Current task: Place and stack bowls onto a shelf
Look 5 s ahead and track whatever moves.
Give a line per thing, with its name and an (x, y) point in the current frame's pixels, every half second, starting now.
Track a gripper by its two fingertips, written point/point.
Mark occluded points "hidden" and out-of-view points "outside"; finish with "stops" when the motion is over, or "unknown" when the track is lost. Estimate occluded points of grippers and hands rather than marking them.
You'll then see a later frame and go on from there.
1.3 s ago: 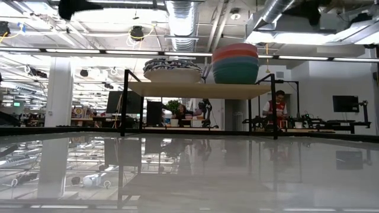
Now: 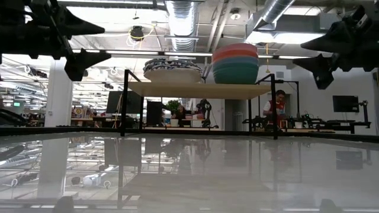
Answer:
robot's left gripper: (109, 56)/(104, 33) (105, 38)/(94, 12) (100, 62)/(96, 41) (97, 60)/(85, 37) (82, 28)/(46, 7) (85, 39)/(54, 21) (96, 44)/(77, 29) (95, 55)/(76, 41) stops
robot's right gripper: (299, 45)/(292, 61) (300, 51)/(293, 67) (300, 53)/(293, 67) (300, 57)/(292, 69) stops

